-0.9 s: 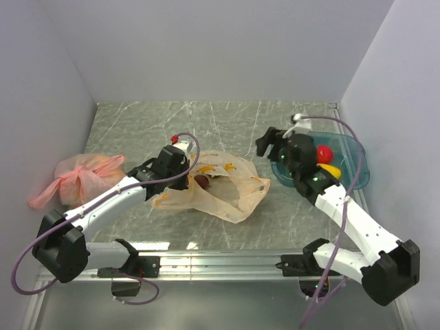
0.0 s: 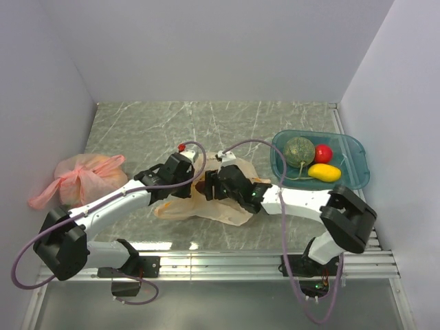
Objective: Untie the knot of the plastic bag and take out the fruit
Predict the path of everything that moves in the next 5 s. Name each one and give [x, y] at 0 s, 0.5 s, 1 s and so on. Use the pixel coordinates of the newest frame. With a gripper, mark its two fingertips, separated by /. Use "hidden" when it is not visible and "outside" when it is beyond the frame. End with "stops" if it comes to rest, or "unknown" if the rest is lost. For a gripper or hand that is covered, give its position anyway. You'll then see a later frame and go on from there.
pale orange plastic bag: [213, 188] [208, 188] [207, 188] [206, 186] [208, 186] [209, 186] [209, 186] [209, 186] [209, 186] [205, 181] [201, 178]
dark red round fruit: [202, 187] [201, 186] hidden hidden hidden hidden hidden [314, 178] hidden [315, 178] [315, 178]
right gripper: [208, 200]/[208, 179] [199, 193]/[201, 175] [199, 196]/[198, 182] [208, 202]/[203, 192] [259, 170]/[263, 170] [296, 154]/[306, 162] [296, 161]/[307, 172] [256, 172]/[258, 169] [217, 190]/[212, 173] [199, 187]/[197, 170] [191, 181]/[190, 168]

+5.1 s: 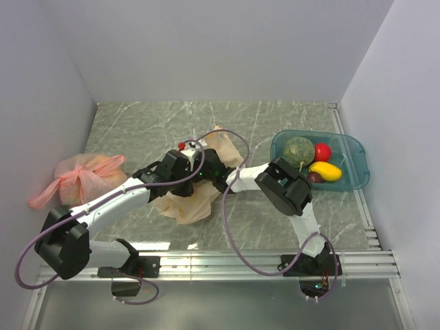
pale orange plastic bag: [200, 178] [203, 177] [205, 178] [208, 179] [208, 179] [206, 176] [189, 153] [184, 150] stops
left gripper: [188, 196]/[192, 195] [186, 195]/[190, 194] [185, 195]/[188, 194] [184, 195]/[187, 193] [183, 193]/[186, 192] [179, 189]/[182, 187] [165, 158]/[168, 155] [161, 132]/[173, 157] [98, 150]/[127, 147] [63, 190]/[91, 180] [66, 192]/[93, 181]
right gripper: [190, 181]/[188, 169] [197, 186]/[195, 175] [249, 166]/[253, 164] [302, 145]/[311, 153] [327, 148]/[344, 159] [334, 141]/[347, 156] [314, 137]/[326, 162] [310, 150]/[322, 179] [317, 163]/[351, 168] [325, 173]/[355, 181] [326, 173]/[354, 181]

